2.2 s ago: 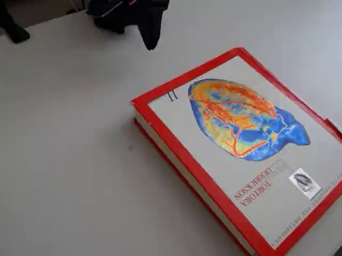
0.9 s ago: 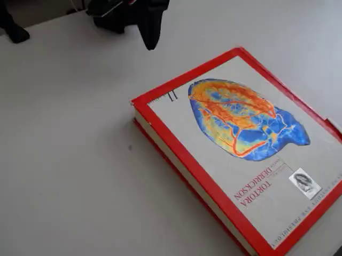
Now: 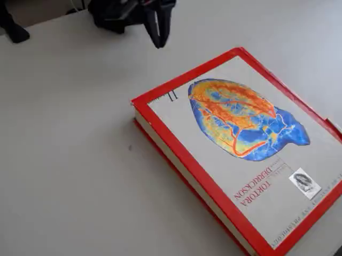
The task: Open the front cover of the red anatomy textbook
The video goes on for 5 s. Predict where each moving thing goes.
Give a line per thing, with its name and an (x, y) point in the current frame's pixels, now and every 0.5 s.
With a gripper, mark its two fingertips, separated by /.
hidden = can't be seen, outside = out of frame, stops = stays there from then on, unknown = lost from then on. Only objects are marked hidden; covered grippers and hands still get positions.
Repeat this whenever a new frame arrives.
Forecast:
black robot gripper: (158, 48)/(162, 47) (153, 58)/(163, 58) (149, 69)/(163, 68) (150, 78)/(163, 80) (150, 88)/(164, 92) (153, 91)/(167, 95) (159, 83)/(174, 86) (165, 76)/(181, 77) (156, 82)/(171, 86) (146, 88)/(162, 94) (137, 94)/(152, 103)

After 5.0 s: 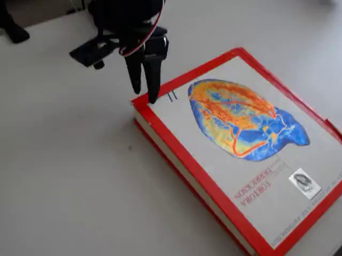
red textbook front cover: (248, 136) (249, 135) (250, 135) (256, 130) (270, 120) (289, 96) (318, 51) (323, 52) (325, 57) (322, 67) (320, 76)
black robot gripper: (137, 94)/(152, 103) (142, 93)/(158, 102) (148, 91)/(163, 100) (156, 82)/(174, 92) (168, 61)/(192, 73) (176, 48)/(203, 61) outside outside outside outside outside

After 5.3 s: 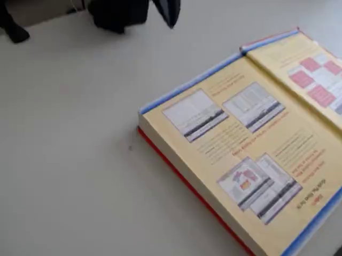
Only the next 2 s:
black robot gripper: (171, 28)/(173, 28) (164, 42)/(166, 42) (159, 53)/(161, 53) stops

